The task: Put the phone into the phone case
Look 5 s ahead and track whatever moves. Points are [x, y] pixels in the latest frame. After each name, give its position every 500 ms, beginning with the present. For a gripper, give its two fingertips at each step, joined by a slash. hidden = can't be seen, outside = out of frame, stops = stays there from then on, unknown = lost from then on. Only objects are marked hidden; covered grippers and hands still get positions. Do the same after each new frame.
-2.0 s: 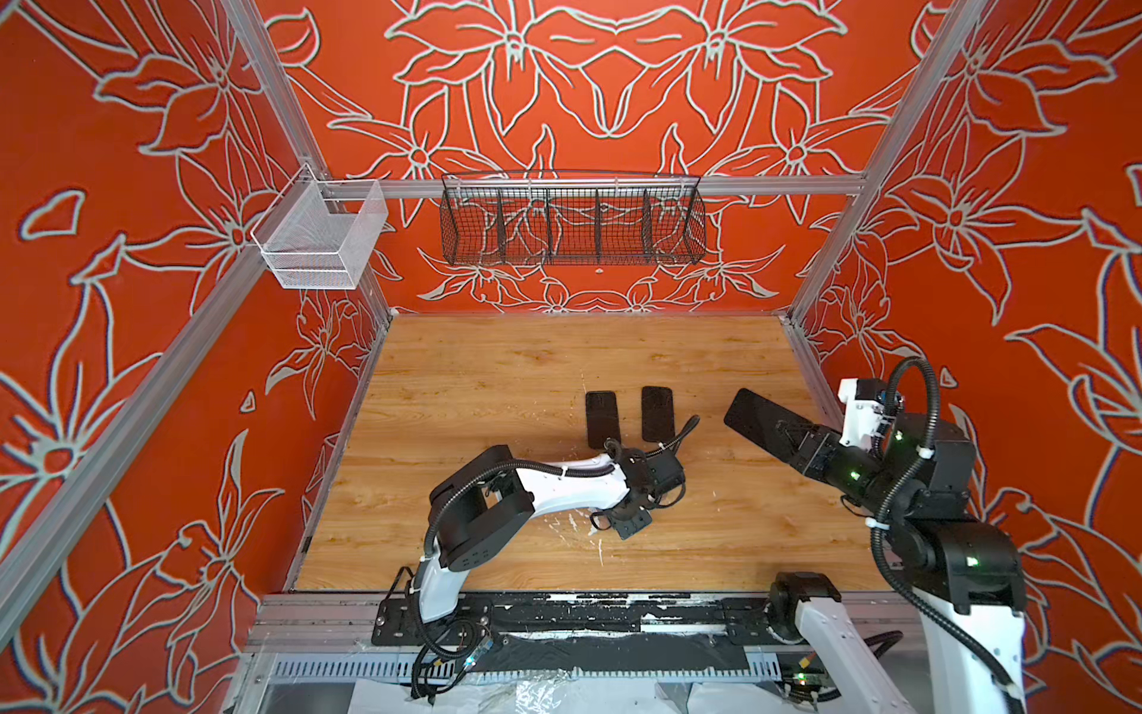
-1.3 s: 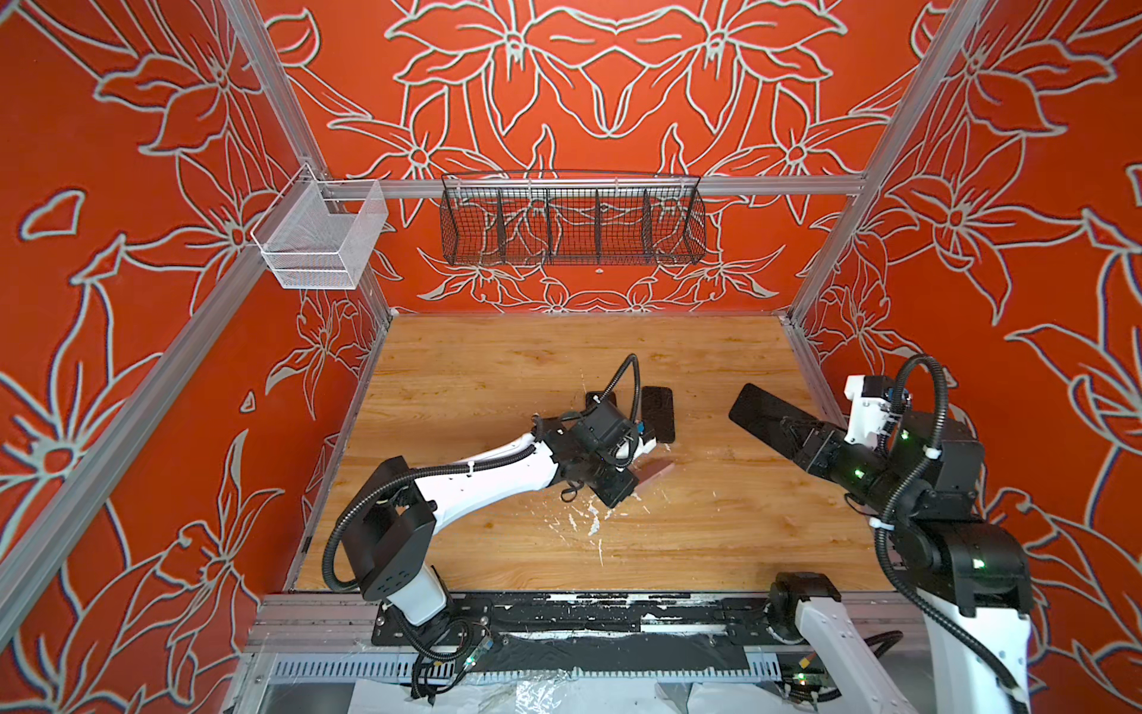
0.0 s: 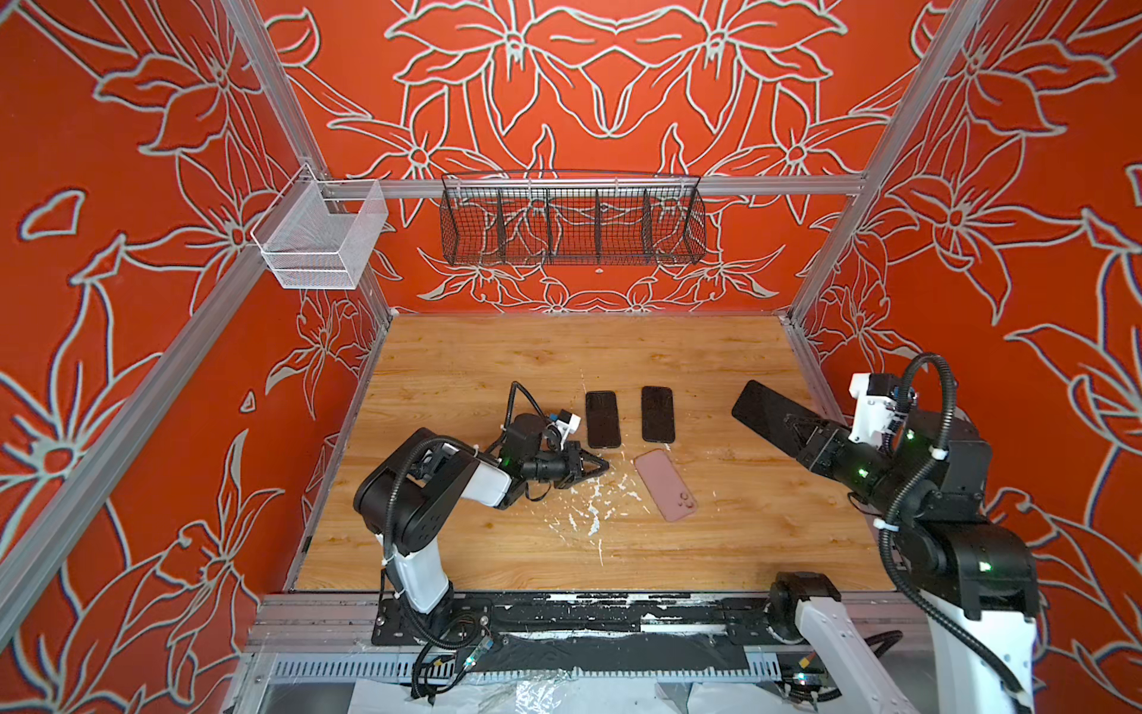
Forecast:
black phone: [776, 416] [775, 418] [751, 417] [729, 415] [745, 430] [750, 462] [729, 473] [708, 472] [694, 468] [675, 471] [675, 464]
pink phone case: [666, 484] [666, 484] [666, 484] [666, 484] [666, 484] [667, 484] [666, 485] [658, 481] [648, 477] [630, 477] [620, 475]
robot's left gripper: [607, 468]/[608, 467] [599, 427]/[624, 432] [578, 422]/[618, 435] [569, 413]/[598, 419] [589, 448]/[628, 461] [609, 475]/[650, 476] [627, 477]/[659, 461] [636, 471]/[665, 452] [636, 466]/[664, 447] [627, 463]/[655, 445] [599, 454]/[631, 440]
robot's right gripper: [788, 418]/[791, 419] [787, 420]/[790, 422] [776, 421]/[779, 422] [734, 412]/[735, 413] [754, 424]/[756, 425] [759, 466]/[762, 467] [737, 472]/[740, 474] [711, 474]/[713, 475] [702, 461]/[703, 463] [682, 469]/[683, 470] [684, 455]/[686, 456]

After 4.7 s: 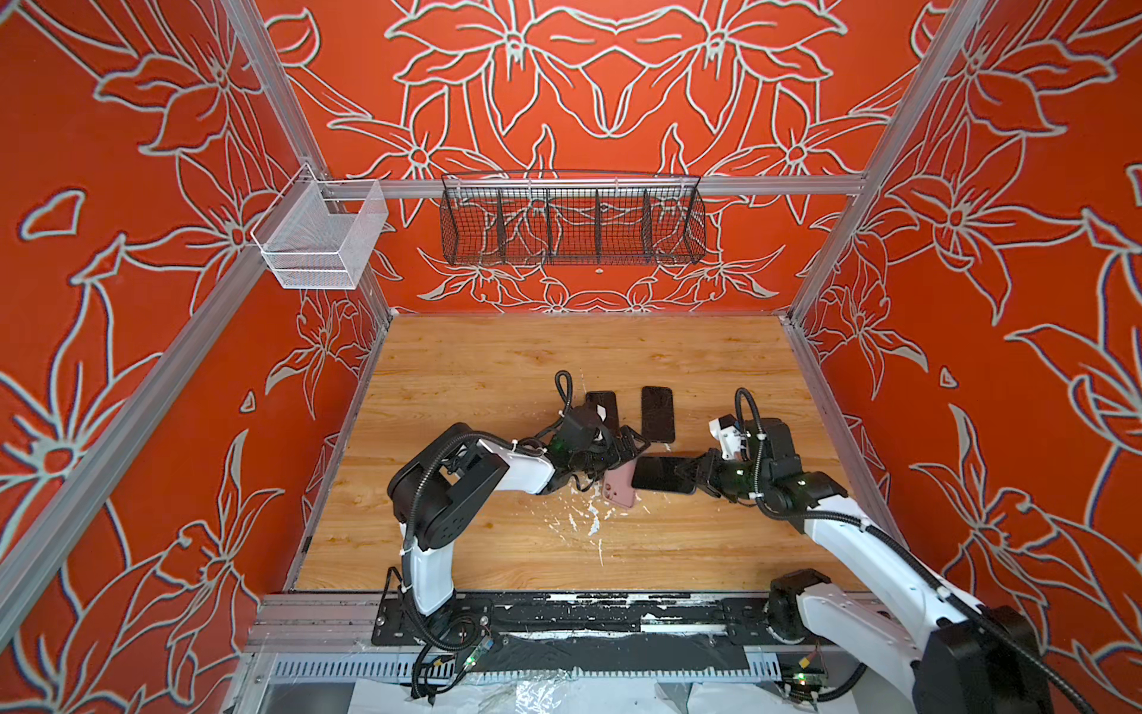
black phone: [666, 475] [681, 457] [697, 443] [707, 440] [708, 443] [709, 445] [710, 448] [707, 450] [704, 452] [698, 454] [648, 474]
pink phone case: [621, 477] [620, 474] [619, 473] [619, 473] [618, 473] [617, 473] [616, 473] [606, 480] [595, 489] [583, 496] [580, 496]
robot's left gripper: [620, 461]/[648, 443] [575, 436]/[612, 426] [567, 500]/[604, 475] [595, 508]/[620, 482] [593, 434]/[626, 438] [579, 456]/[607, 465] [586, 460]/[603, 464] [581, 474]/[582, 473] [540, 501]/[541, 500] [558, 516]/[570, 489] [495, 430]/[529, 402]
robot's right gripper: [677, 470]/[679, 471] [688, 448]/[690, 449] [703, 435]/[706, 435] [710, 434]/[713, 435] [712, 436]/[715, 436] [714, 442]/[716, 443] [715, 443]/[718, 443] [717, 444]/[719, 444] [713, 450]/[715, 451] [706, 449]/[708, 449] [657, 474]/[659, 475]

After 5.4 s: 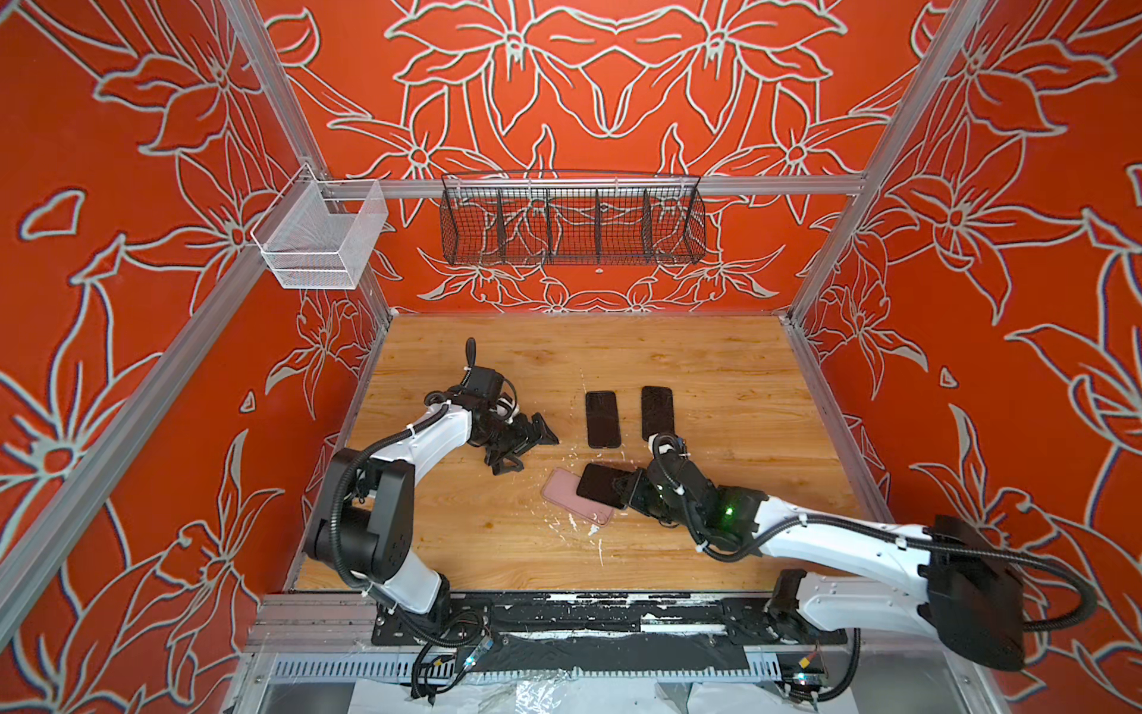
black phone: [608, 486] [591, 490] [575, 491] [571, 489] [580, 491] [583, 494] [589, 496] [594, 497] [596, 498] [599, 494] [602, 490]
pink phone case: [578, 496] [577, 495] [575, 493] [571, 491] [580, 493] [583, 496] [589, 498] [594, 499] [596, 500] [599, 496] [602, 492]
robot's left gripper: [524, 464]/[556, 441] [532, 472]/[561, 448] [542, 476]/[570, 452] [547, 476]/[575, 453] [551, 479]/[580, 456] [551, 484]/[580, 460] [557, 489]/[586, 464] [559, 494]/[589, 471] [556, 497]/[587, 474] [562, 497]/[593, 475] [566, 495]/[596, 472]
robot's right gripper: [616, 482]/[618, 483] [601, 487]/[603, 488] [586, 491]/[587, 493] [587, 491]/[588, 493] [599, 485]/[610, 495] [604, 487]/[624, 495] [612, 490]/[625, 494] [629, 492]/[647, 497] [617, 503]/[635, 508] stops

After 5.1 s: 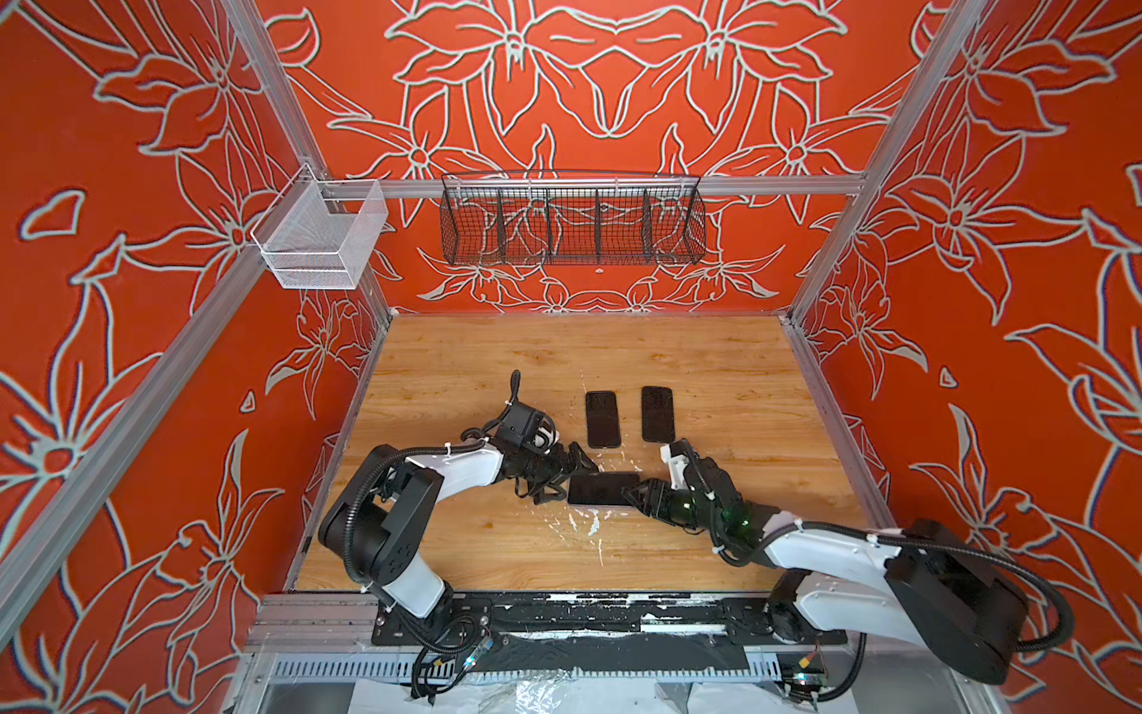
black phone: [603, 489] [605, 484] [605, 480] [612, 478] [619, 452] [610, 442] [601, 432] [601, 427] [606, 429] [608, 429] [605, 417]
pink phone case: [603, 491] [605, 486] [605, 482] [612, 480] [619, 453] [610, 444] [601, 434] [601, 429] [606, 431] [608, 431] [605, 419]
robot's left gripper: [567, 495]/[597, 472] [571, 494]/[600, 471] [576, 493]/[603, 470] [575, 493]/[601, 470] [566, 449]/[584, 430] [583, 438]/[589, 423] [585, 430]/[587, 421] [592, 429]/[593, 425] [597, 428]/[597, 426] [598, 427]/[599, 425] [593, 415]/[594, 413]
robot's right gripper: [623, 492]/[637, 498] [619, 493]/[626, 495] [619, 487]/[622, 488] [624, 485]/[628, 486] [636, 457]/[639, 458] [627, 443]/[628, 444] [625, 438]/[626, 440] [624, 435]/[626, 436] [643, 425]/[646, 429] [647, 422]/[651, 428] [649, 417]/[649, 428]

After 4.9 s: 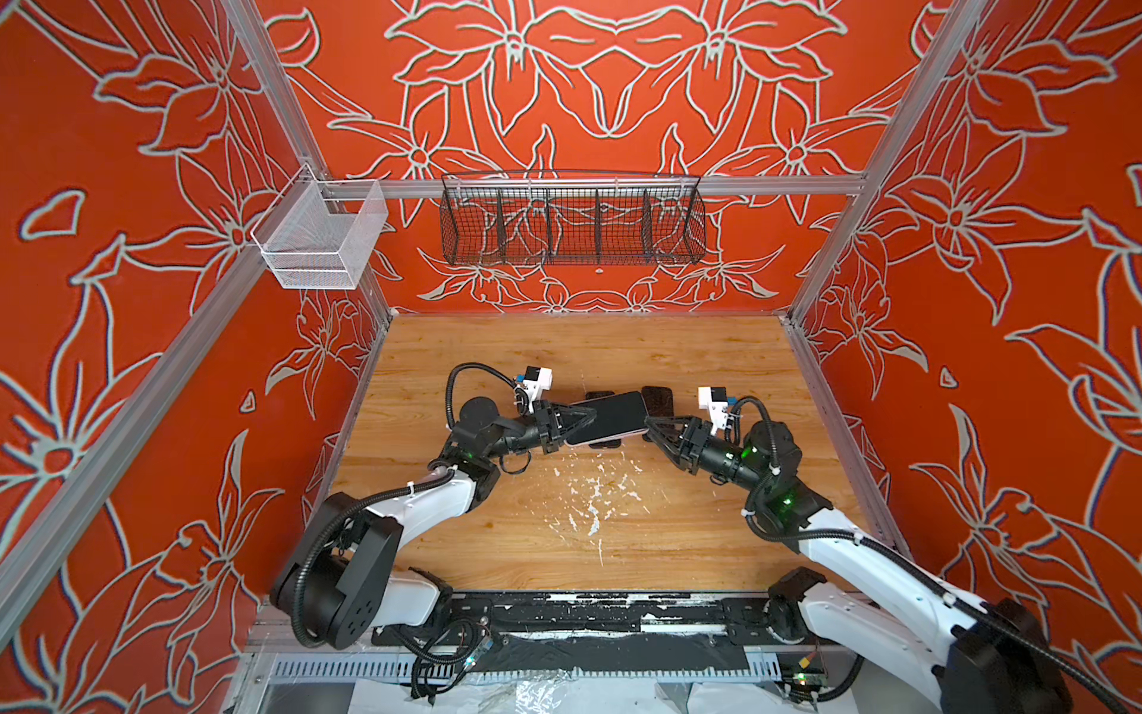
robot's right gripper: [647, 420]/[649, 431] [652, 407]/[650, 417] [648, 413]/[647, 422] [645, 413]/[644, 417] [650, 418]/[650, 422] [651, 420]/[652, 424] [645, 423]/[647, 425] [648, 419]/[649, 421] [668, 405]/[669, 413] [666, 402]/[663, 407] [655, 400]/[653, 402]

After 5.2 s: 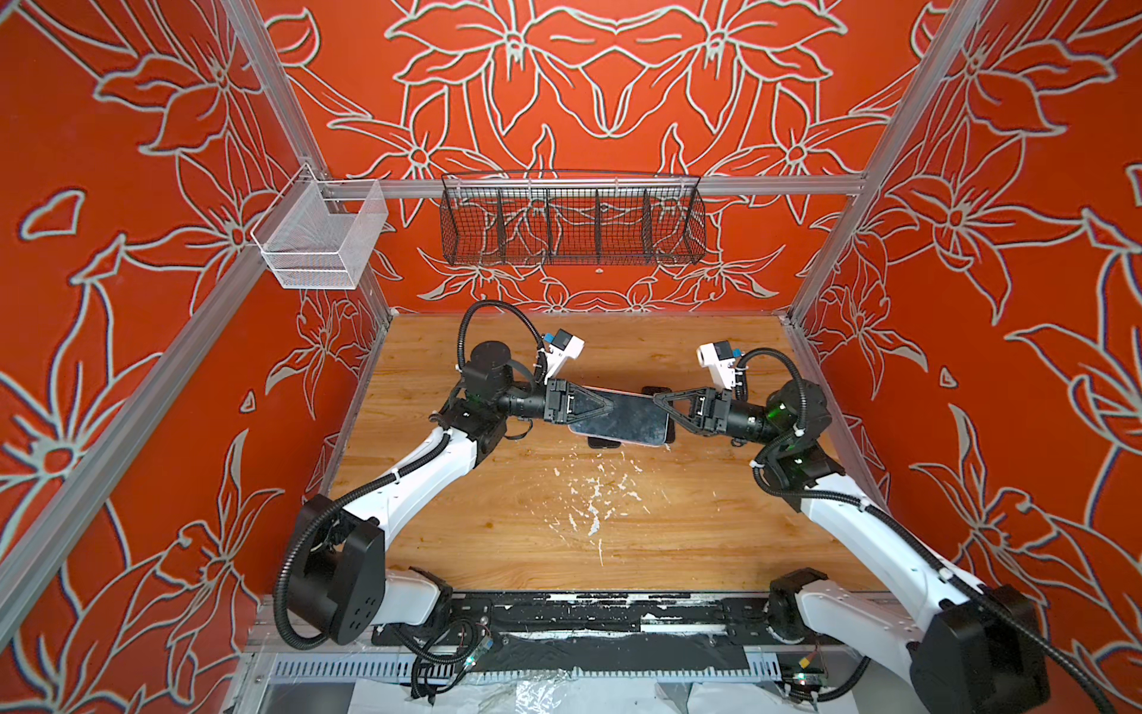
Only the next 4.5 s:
black phone: [619, 416] [622, 414] [626, 413] [626, 411] [623, 412] [622, 410] [621, 409] [612, 393] stops
pink phone case: [619, 416] [622, 414] [626, 413] [626, 411] [623, 412] [622, 410] [621, 409] [612, 393] stops
robot's left gripper: [611, 408]/[612, 407] [617, 393]/[617, 387] [617, 390]/[617, 385] [617, 389]/[618, 387] [615, 386]/[615, 385] [612, 385]/[612, 384] [611, 383]/[611, 382] [603, 371]/[603, 370] stops
robot's right gripper: [654, 400]/[653, 401] [657, 401]/[658, 402] [656, 398]/[657, 400] [656, 397]/[657, 399] [644, 412]/[643, 417] [644, 404]/[643, 407] [645, 404]/[646, 405] [641, 419]/[642, 423] [642, 416]/[643, 419] [642, 406]/[642, 408]

